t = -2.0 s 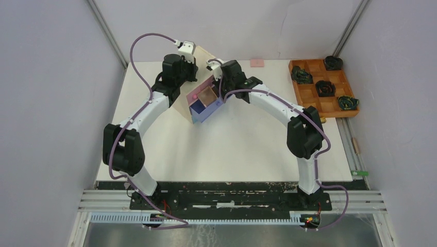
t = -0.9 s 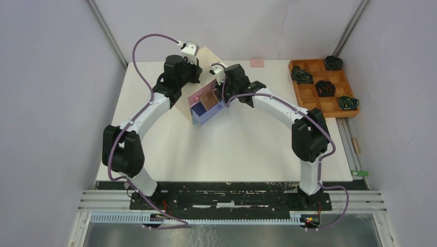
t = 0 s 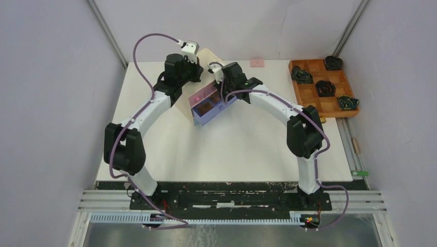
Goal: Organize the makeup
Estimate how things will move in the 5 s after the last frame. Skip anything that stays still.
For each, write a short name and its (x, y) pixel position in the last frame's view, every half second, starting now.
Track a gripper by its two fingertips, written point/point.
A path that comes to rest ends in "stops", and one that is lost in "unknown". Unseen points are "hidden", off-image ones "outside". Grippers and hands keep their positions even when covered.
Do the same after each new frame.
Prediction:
robot's left gripper: (202, 73)/(202, 73) (203, 72)/(203, 72) (202, 72)/(202, 72) (202, 72)/(202, 72) (202, 72)/(202, 72) (204, 72)/(204, 72) (205, 73)/(205, 73) (208, 73)/(208, 73) (211, 75)/(211, 75) stops
robot's right gripper: (222, 96)/(222, 96) (223, 95)/(235, 88) (236, 90)/(255, 81) (243, 72)/(261, 68) (247, 68)/(264, 67) (247, 66)/(263, 67) (250, 60)/(266, 62) (252, 61)/(266, 66) (253, 61)/(265, 65) (257, 69)/(257, 69) (246, 61)/(251, 62)

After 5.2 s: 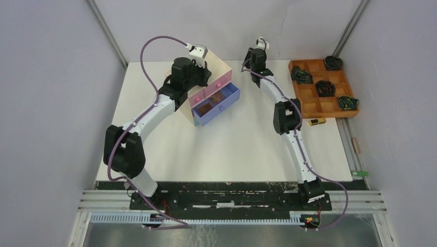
robot's right gripper: (246, 57)/(252, 59) (250, 61)/(255, 64) (251, 76)/(254, 77) (240, 61)/(255, 65) (249, 63)/(264, 68) (248, 63)/(263, 68) (242, 67)/(257, 70) (241, 71)/(256, 74) (247, 62)/(261, 68) (251, 56)/(263, 63) (243, 60)/(253, 66)

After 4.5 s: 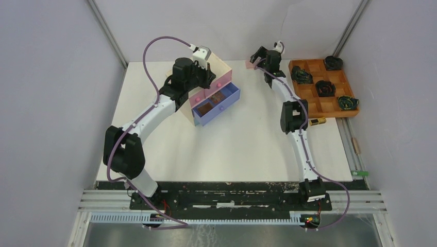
pink square compact: (252, 63) (246, 63) (244, 63) (244, 64) (244, 64) (243, 64) stops
robot's right gripper: (251, 56)/(263, 63) (242, 60)/(252, 66) (240, 71)/(252, 76) (245, 60)/(257, 66) (247, 54)/(257, 62) (245, 55)/(252, 63) (240, 66)/(246, 72) (240, 69)/(254, 73) (236, 73)/(251, 74) (234, 67)/(249, 68) (233, 68)/(244, 67)

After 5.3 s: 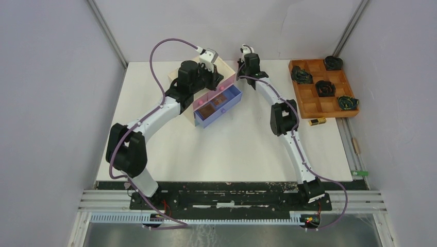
robot's left gripper: (224, 80)/(224, 80) (224, 80)/(224, 80) (225, 80)/(225, 80) (224, 81)/(224, 81) (224, 81)/(224, 81) (216, 84)/(216, 84) (209, 82)/(209, 82) (190, 78)/(192, 78) (186, 81)/(189, 81) (186, 83)/(189, 84) (186, 85)/(188, 85)
robot's right gripper: (239, 71)/(240, 71) (236, 72)/(252, 70) (237, 70)/(250, 67) (242, 69)/(244, 69) (246, 75)/(246, 75) (251, 76)/(251, 76) (242, 54)/(257, 56) (238, 62)/(253, 64) (235, 64)/(249, 66) (241, 66)/(243, 67) (246, 74)/(247, 74)

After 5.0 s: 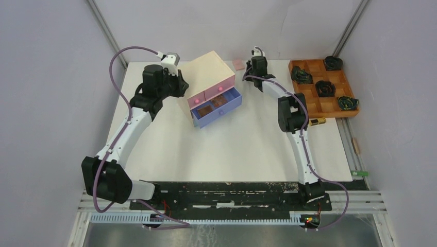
pink square compact: (238, 64) (238, 64) (239, 65) (240, 67) (244, 78) (249, 89) (252, 98) stops
robot's right gripper: (245, 73)/(247, 74) (237, 59)/(245, 61) (240, 62)/(245, 65) (244, 68)/(244, 68) (251, 84)/(251, 84) (256, 97)/(263, 98) (246, 88)/(258, 88) (247, 97)/(262, 97) (245, 97)/(259, 98) (255, 96)/(258, 96) (255, 95)/(264, 95)

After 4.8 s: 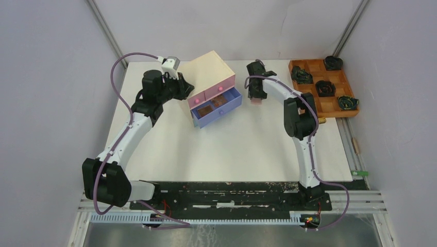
cream and pink drawer organizer: (210, 87) (210, 87) (210, 87) (210, 87) (209, 86) (208, 86) (208, 86) (208, 86) (207, 85) (202, 81) (197, 78)
blue drawer: (217, 108) (217, 108) (217, 108) (217, 108) (217, 108) (216, 107) (216, 107) (216, 107) (214, 106) (211, 101) (209, 98)
pink square compact: (256, 99) (249, 89) (237, 91) (221, 99) (208, 104) (203, 108) (201, 111) (201, 111) (199, 110) (196, 106) (194, 102)
robot's right gripper: (254, 97)/(261, 97) (250, 75)/(260, 76) (234, 93)/(244, 93) (218, 95)/(227, 95) (205, 99)/(213, 99) (203, 99)/(216, 98) (209, 97)/(215, 96) (221, 114)/(221, 114) (216, 114)/(216, 114) (210, 107)/(210, 107) (217, 102)/(217, 102)

